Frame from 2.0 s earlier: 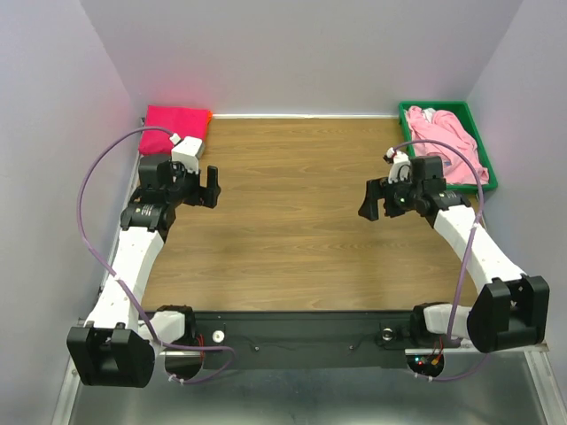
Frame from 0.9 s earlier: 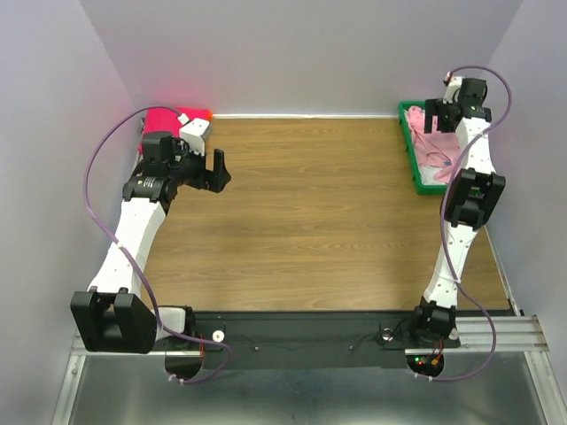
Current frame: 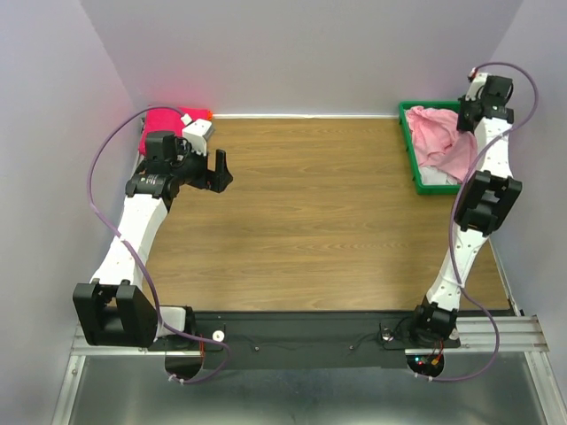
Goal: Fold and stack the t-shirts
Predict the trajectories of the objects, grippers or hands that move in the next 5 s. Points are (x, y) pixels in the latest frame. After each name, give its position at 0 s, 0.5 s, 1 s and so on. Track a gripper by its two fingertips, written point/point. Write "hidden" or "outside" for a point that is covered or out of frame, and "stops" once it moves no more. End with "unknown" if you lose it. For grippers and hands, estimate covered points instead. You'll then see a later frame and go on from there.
pink t-shirt: (446, 142) (462, 124) (456, 98) (354, 168) (308, 208) (310, 209) (310, 209) (307, 206) (299, 200) stops
robot's left gripper: (207, 169)/(232, 178) (208, 167)/(233, 176) (198, 164)/(223, 171) (191, 164)/(216, 171) (195, 180)/(216, 191) (233, 206)/(248, 217) (254, 219)/(265, 228) (258, 226)/(258, 226) (242, 223)/(242, 223) stops
robot's right gripper: (461, 125)/(461, 125) (488, 83)/(488, 83) (491, 46)/(491, 46) (364, 104)/(364, 104) (339, 188)/(353, 183) (347, 222)/(360, 217) (349, 234)/(363, 228) (351, 205)/(351, 205) (327, 177)/(338, 172) (354, 194)/(364, 191) (345, 197)/(348, 197)

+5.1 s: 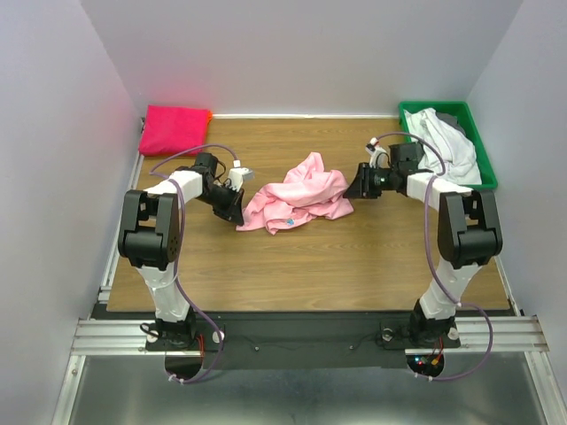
pink t-shirt: (298, 198) (298, 198) (298, 198) (298, 196) (299, 185) (299, 170) (306, 132) (301, 51) (293, 155) (301, 237) (299, 243)
robot's left gripper: (244, 223)/(244, 223) (243, 225)/(243, 225) (243, 225)/(243, 225) (237, 220)/(237, 220) (215, 174)/(215, 174) (181, 133)/(181, 133) (187, 74)/(187, 74) (155, 18)/(155, 18) (201, 206)/(201, 206) (202, 240)/(208, 268) (216, 213)/(221, 221)
robot's right gripper: (343, 195)/(346, 196) (335, 197)/(340, 199) (329, 197)/(334, 199) (336, 193)/(336, 193) (376, 165)/(376, 165) (411, 123)/(411, 123) (401, 74)/(401, 74) (437, 8)/(437, 8) (396, 191)/(396, 191) (400, 253)/(412, 226) (389, 233)/(396, 225)

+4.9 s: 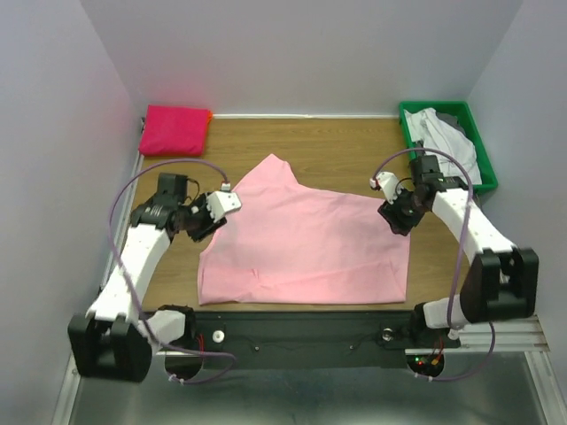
pink t-shirt: (299, 243) (299, 234) (300, 197) (300, 194) (300, 194) (300, 194) (300, 194) (304, 200) (311, 209) stops
robot's left gripper: (210, 221)/(215, 231) (229, 203)/(230, 205) (225, 173)/(227, 174) (219, 181)/(226, 187) (224, 209)/(231, 215) (223, 213)/(231, 220) (223, 214)/(230, 220) (220, 227)/(227, 234) (218, 237)/(224, 245) (234, 241)/(239, 249) (240, 245)/(240, 245)
robot's right gripper: (393, 231)/(402, 219) (384, 215)/(390, 211) (373, 170)/(382, 166) (377, 186)/(386, 180) (373, 200)/(380, 196) (377, 199)/(381, 196) (380, 199)/(380, 199) (403, 227)/(403, 227) (414, 270)/(416, 267) (406, 252)/(414, 241) (401, 252)/(409, 243)

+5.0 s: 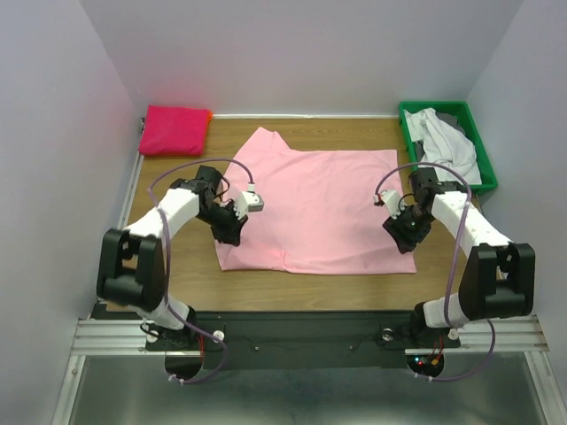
pink t-shirt: (311, 209) (309, 213) (308, 212) (305, 203) (303, 196) (303, 196) (303, 196) (303, 196) (303, 196) (307, 197) (303, 203)
robot's left gripper: (240, 244)/(240, 244) (234, 265)/(226, 288) (236, 234)/(237, 236) (231, 218)/(233, 219) (235, 205)/(237, 206) (236, 206)/(239, 207) (237, 205)/(239, 206) (237, 205)/(239, 206) (237, 205)/(239, 206) (238, 205)/(238, 205) (231, 214)/(235, 217)
robot's right gripper: (401, 252)/(409, 243) (397, 237)/(405, 229) (389, 234)/(396, 229) (382, 206)/(391, 202) (403, 224)/(413, 223) (400, 223)/(404, 224) (409, 222)/(409, 222) (404, 228)/(412, 228) (407, 230)/(407, 230) (414, 242)/(414, 242) (411, 232)/(417, 232)

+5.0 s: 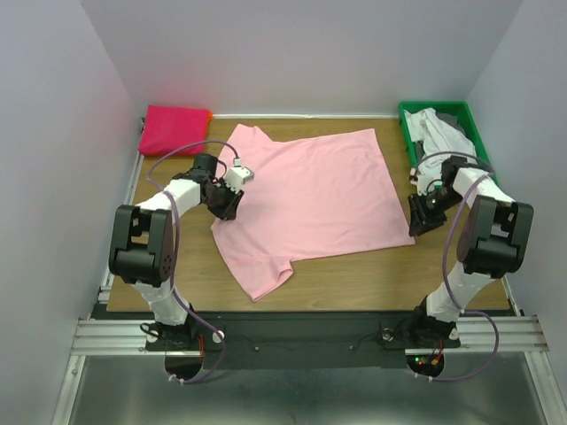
pink t-shirt: (303, 203) (303, 203) (303, 203) (303, 206) (304, 212) (306, 217) (309, 221) (307, 221) (301, 228) stops
robot's left gripper: (232, 214)/(235, 217) (252, 241)/(256, 250) (285, 263)/(286, 278) (285, 270)/(285, 270) (283, 297)/(282, 298) (257, 243)/(258, 251) (227, 233)/(230, 237) (223, 220)/(227, 225) (223, 235)/(226, 240) (221, 197)/(227, 204) (232, 150)/(242, 155)
robot's right gripper: (410, 235)/(417, 234) (389, 214)/(394, 213) (356, 194)/(361, 193) (350, 202)/(355, 202) (351, 203)/(357, 202) (366, 212)/(373, 209) (385, 254)/(391, 252) (374, 228)/(380, 224) (369, 246)/(375, 242) (369, 201)/(379, 197) (377, 166)/(389, 164)

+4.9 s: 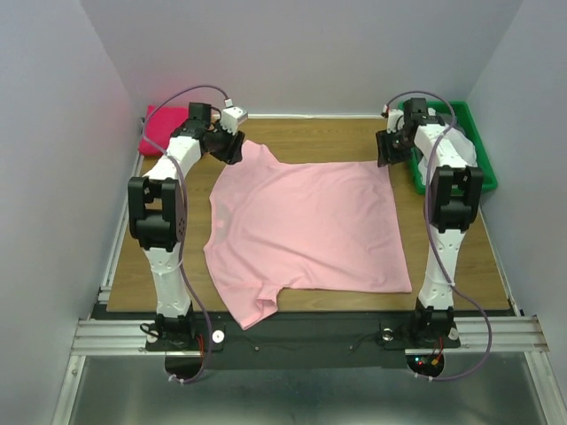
robot's left gripper: (231, 151)/(242, 158) (233, 141)/(244, 145) (238, 146)/(250, 151) (248, 147)/(249, 147) (246, 146)/(246, 146) (241, 126)/(241, 126) (241, 138)/(241, 138) (244, 149)/(244, 149) (244, 144)/(244, 144) (244, 144)/(244, 144) (239, 140)/(239, 140)
robot's right gripper: (379, 166)/(391, 163) (377, 161)/(389, 160) (376, 161)/(387, 160) (382, 160)/(384, 160) (377, 155)/(377, 155) (381, 150)/(381, 150) (379, 149)/(379, 149) (372, 152)/(382, 151) (372, 153)/(381, 151) (375, 152)/(375, 152) (379, 147)/(379, 147)

